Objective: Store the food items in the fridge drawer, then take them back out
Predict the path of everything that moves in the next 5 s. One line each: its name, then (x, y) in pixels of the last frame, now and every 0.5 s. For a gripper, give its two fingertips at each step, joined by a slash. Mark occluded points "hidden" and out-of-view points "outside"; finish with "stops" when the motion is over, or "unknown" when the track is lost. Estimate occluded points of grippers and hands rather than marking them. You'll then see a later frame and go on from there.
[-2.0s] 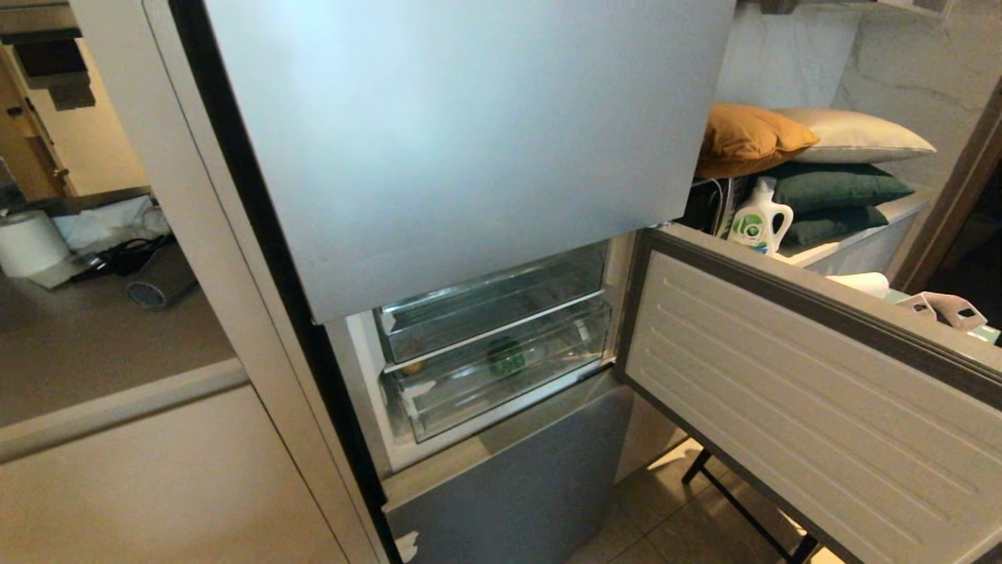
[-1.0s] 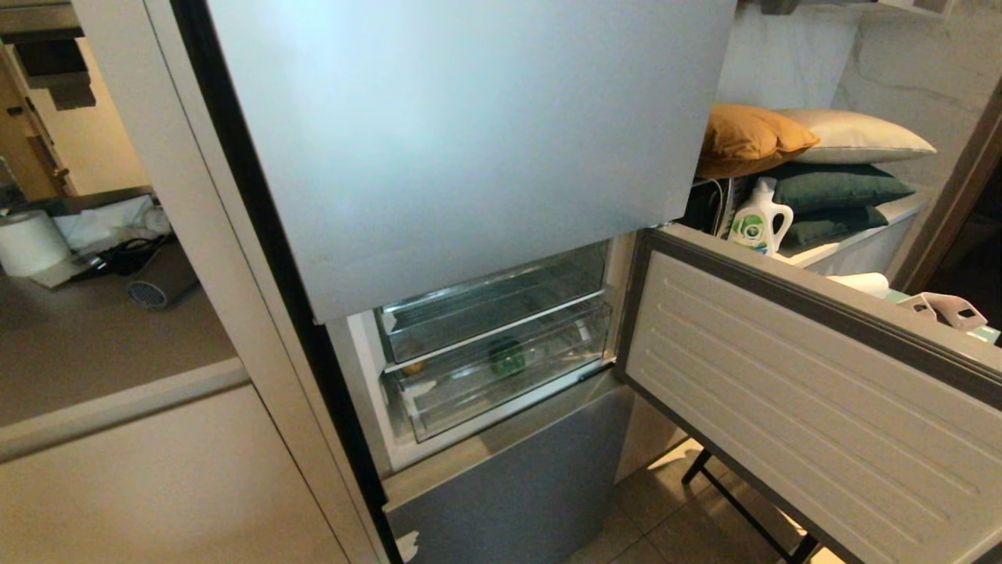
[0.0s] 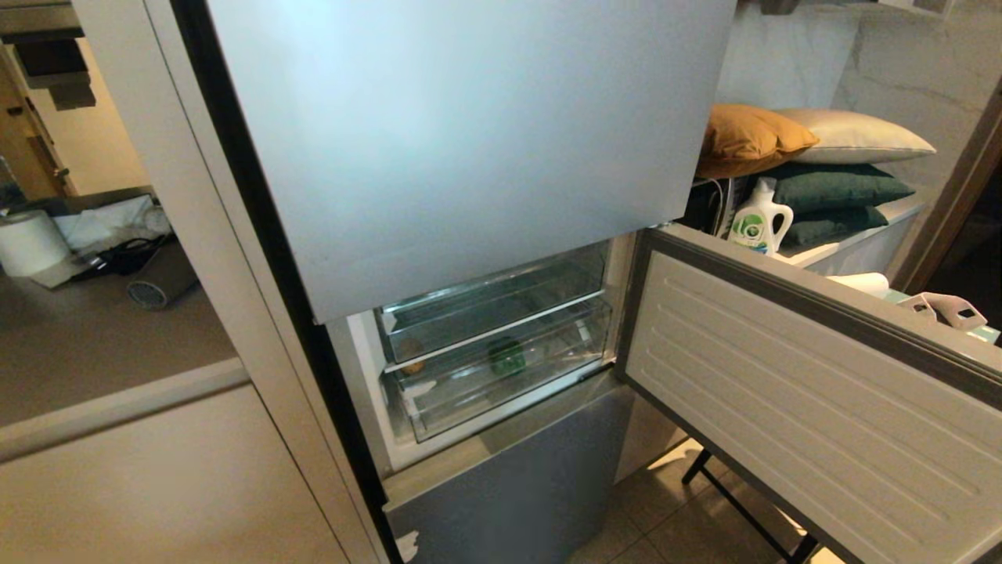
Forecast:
robot's right gripper: outside outside outside outside (809, 404)/(810, 404) (659, 385)/(660, 385) (589, 373)/(590, 373) (571, 370)/(572, 370) (560, 359)/(561, 358) (552, 349)/(553, 349) (547, 340)/(548, 340)

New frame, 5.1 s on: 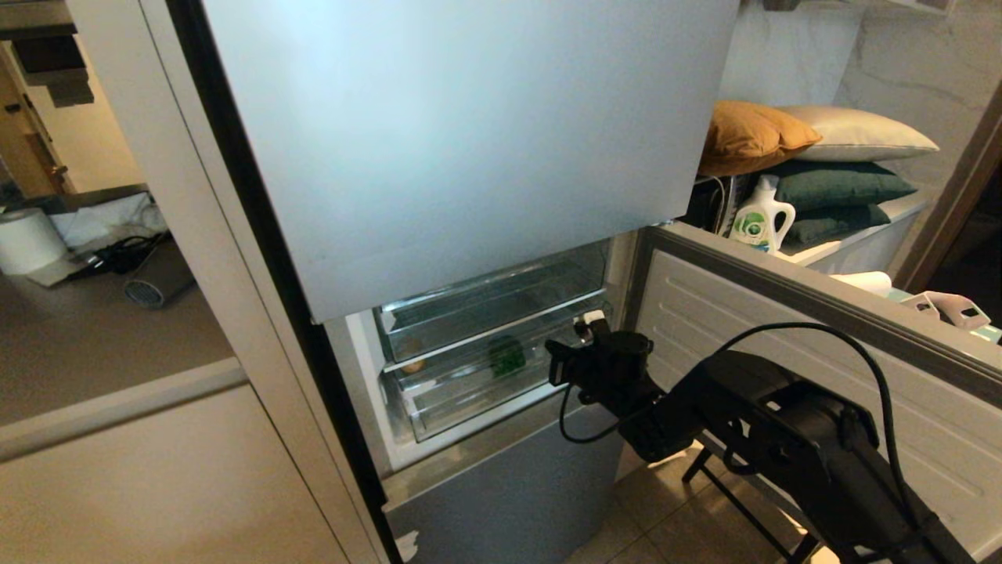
robot's right gripper: (547, 338)/(548, 338) (544, 332)/(545, 332) (540, 331)/(541, 330) (542, 335)/(543, 335) (583, 361)/(584, 361) (728, 360)/(729, 360) outside outside outside outside outside

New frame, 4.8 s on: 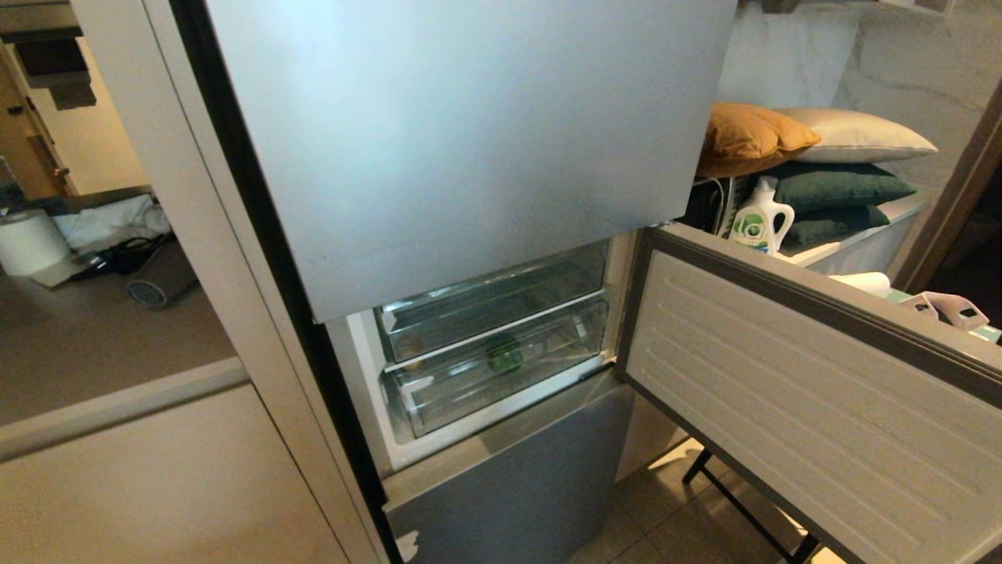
silver fridge door: (830, 407) (829, 408) (825, 417) (814, 429) (808, 434) (808, 436) (807, 437) (810, 434) stops

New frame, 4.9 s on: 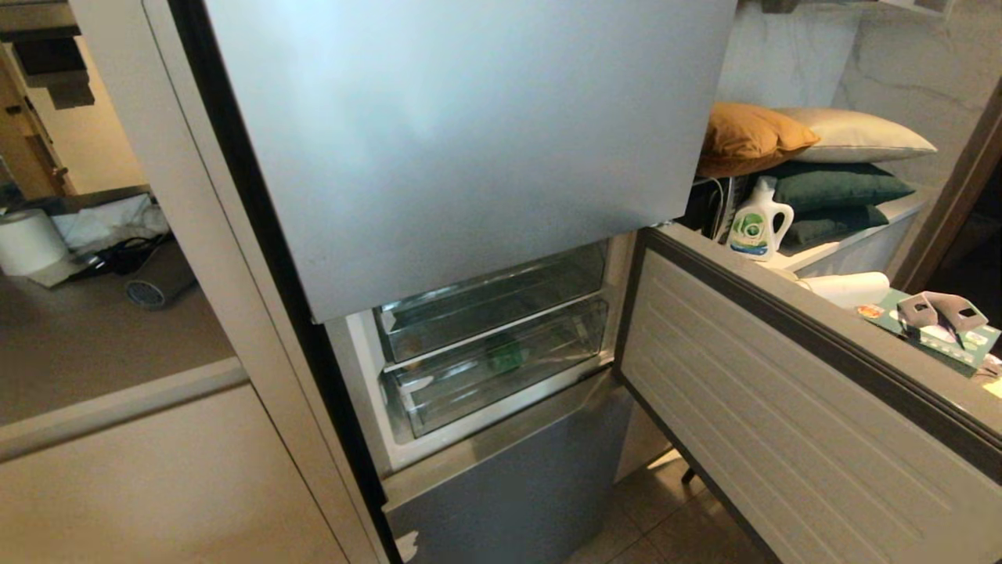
clear plastic fridge drawer: (498, 363) (498, 363) (498, 363) (498, 363) (498, 362) (499, 357) (500, 349) (502, 338) (503, 326) stops
silver fridge door: (814, 431) (817, 428) (818, 426) (819, 424) (820, 421) (819, 415) (815, 404) (807, 388) (799, 372) stops

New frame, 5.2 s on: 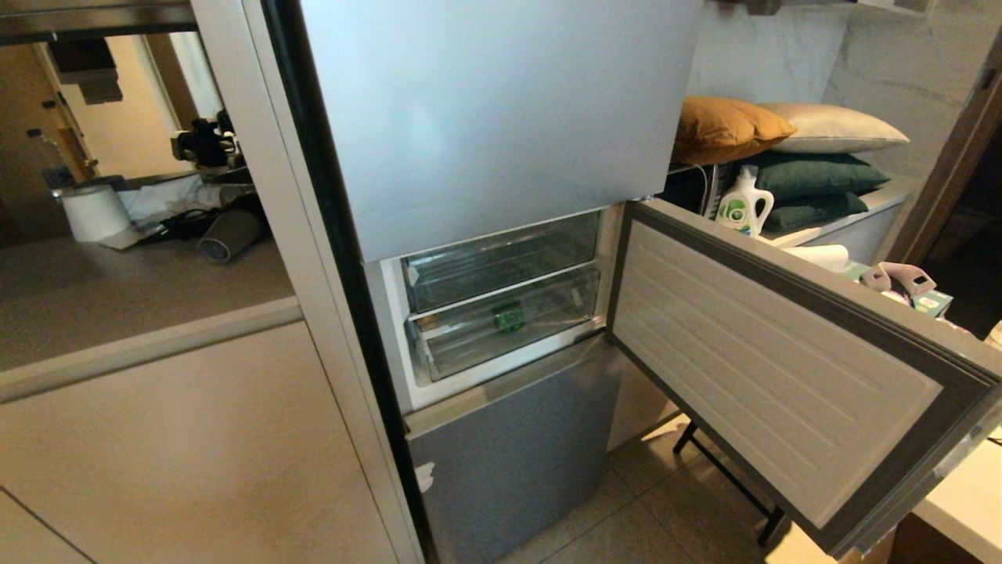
silver fridge door: (795, 365) (795, 365) (769, 369) (705, 378) (640, 388) (587, 378) (564, 365) (552, 354) (535, 335) (523, 321) (515, 312)
robot's right gripper: outside outside (976, 417)/(976, 417) (909, 451)/(910, 452) (836, 446)/(836, 447) (711, 401)/(712, 402) (591, 377)/(592, 376) (533, 367)/(534, 367) (482, 328)/(483, 328) (476, 306)/(477, 305) (501, 312)/(502, 312)

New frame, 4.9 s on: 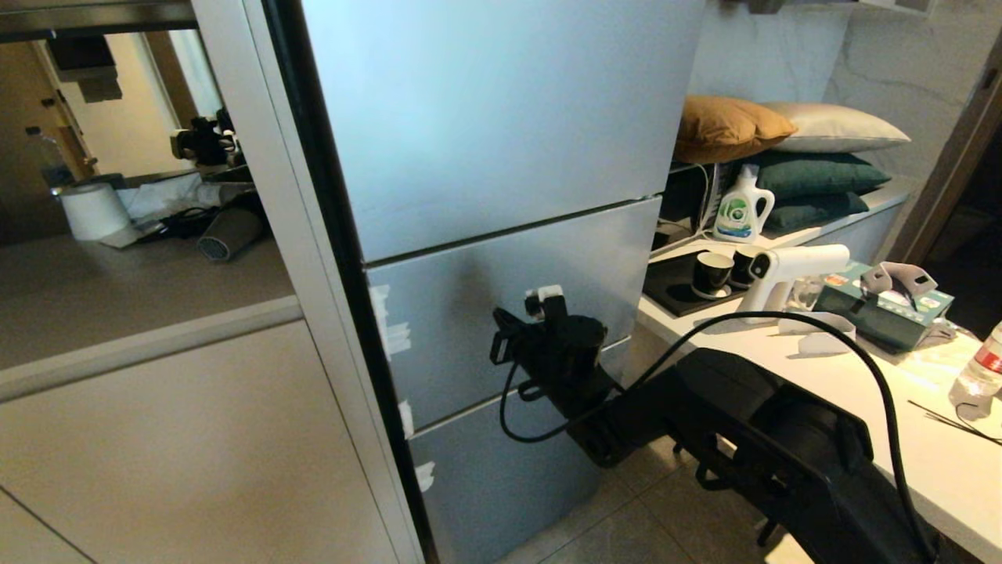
silver fridge door: (515, 312) (515, 312) (515, 312) (515, 312) (515, 312) (515, 312) (530, 312) (577, 316) (661, 327) (745, 338) (795, 345)
robot's right gripper: (497, 306)/(498, 306) (549, 327)/(551, 327) (766, 357)/(768, 357) outside outside outside outside stops

